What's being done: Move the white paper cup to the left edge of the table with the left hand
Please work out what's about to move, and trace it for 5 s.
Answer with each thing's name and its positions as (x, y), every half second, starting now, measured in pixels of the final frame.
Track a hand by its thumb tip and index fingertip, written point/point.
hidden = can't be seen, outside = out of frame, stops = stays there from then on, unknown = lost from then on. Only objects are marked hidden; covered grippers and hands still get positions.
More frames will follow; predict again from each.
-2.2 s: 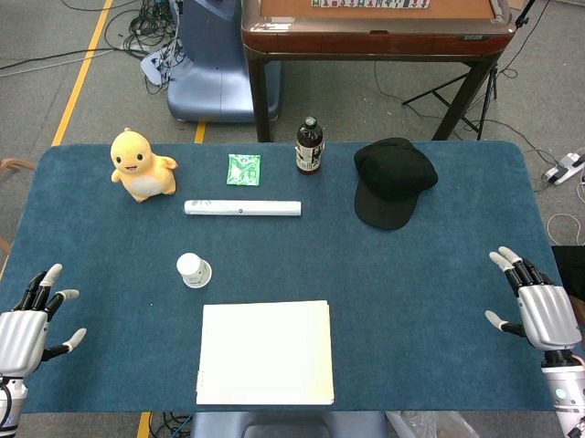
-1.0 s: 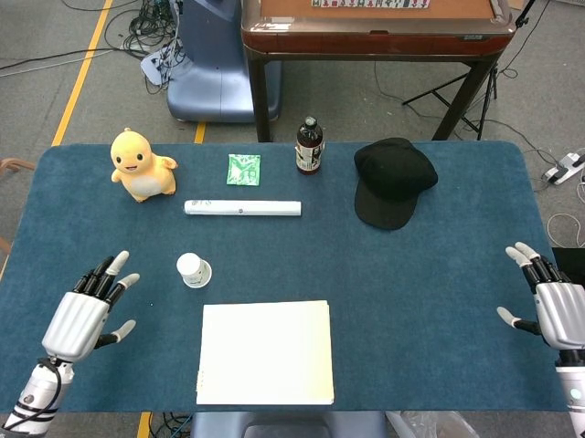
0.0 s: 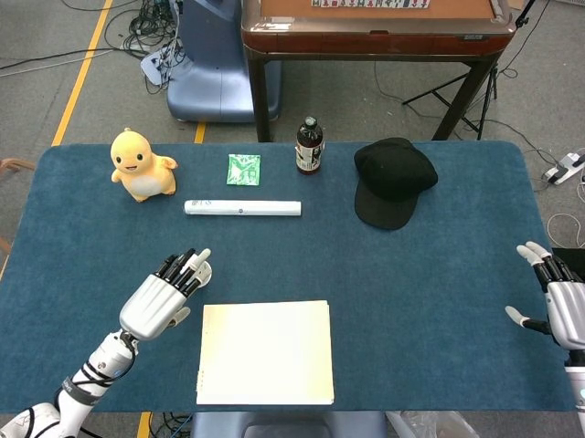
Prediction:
white paper cup: (194, 270) (194, 270) (194, 270) (194, 270) (194, 270) (194, 270) (193, 270) (191, 269) (190, 270) (185, 274) (177, 280)
left robot hand: (188, 309)/(206, 266) (186, 300)/(209, 265) (190, 293)/(217, 263) (195, 288)/(223, 264) (195, 284)/(218, 263) (190, 281)/(207, 260) (186, 280)/(197, 255) (184, 279)/(193, 254) (182, 281)/(188, 254) (176, 285)/(180, 257) (168, 291)/(170, 264)
right robot hand: (506, 308)/(517, 247) (506, 308)/(516, 248) (503, 311)/(513, 249) (502, 312)/(511, 250) (501, 312)/(510, 251) (501, 313)/(509, 252) (500, 313)/(508, 253) (499, 314)/(506, 253) stops

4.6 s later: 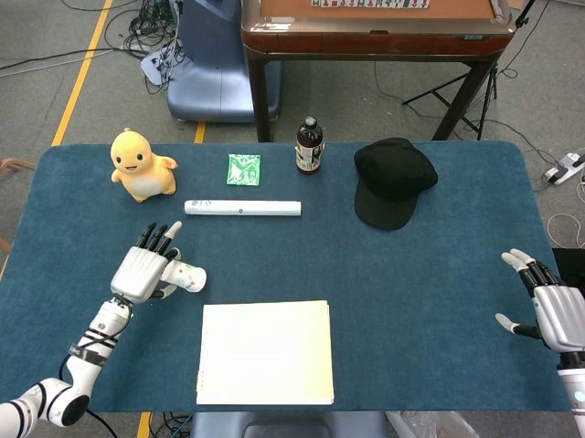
white paper cup: (184, 276) (175, 281) (166, 286) (155, 288) (155, 288) (155, 288) (155, 288) (155, 288) (155, 288) (157, 288) (157, 283)
left robot hand: (175, 286)/(178, 258) (167, 292)/(168, 265) (159, 298)/(158, 267) (149, 301)/(149, 253) (148, 302)/(156, 256) (149, 303)/(166, 261) (155, 306)/(174, 265) (161, 307)/(176, 269) (162, 305)/(174, 272) (164, 304)/(172, 273) (160, 298)/(164, 266)
right robot hand: (496, 315)/(503, 255) (497, 315)/(503, 255) (497, 315)/(504, 254) (500, 315)/(508, 253) (507, 314)/(518, 252) (509, 313)/(520, 252) (508, 314)/(518, 253) (507, 315)/(516, 254) stops

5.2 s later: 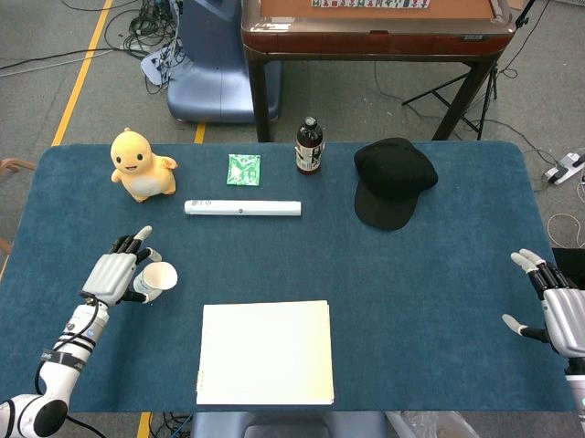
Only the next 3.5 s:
white paper cup: (155, 280) (149, 278) (145, 281) (141, 284) (135, 287) (129, 287) stops
left robot hand: (156, 294)/(160, 261) (146, 293)/(149, 259) (144, 293)/(142, 263) (143, 295)/(139, 266) (137, 298)/(130, 264) (126, 299)/(109, 249) (103, 310)/(86, 253) (84, 343)/(71, 282)

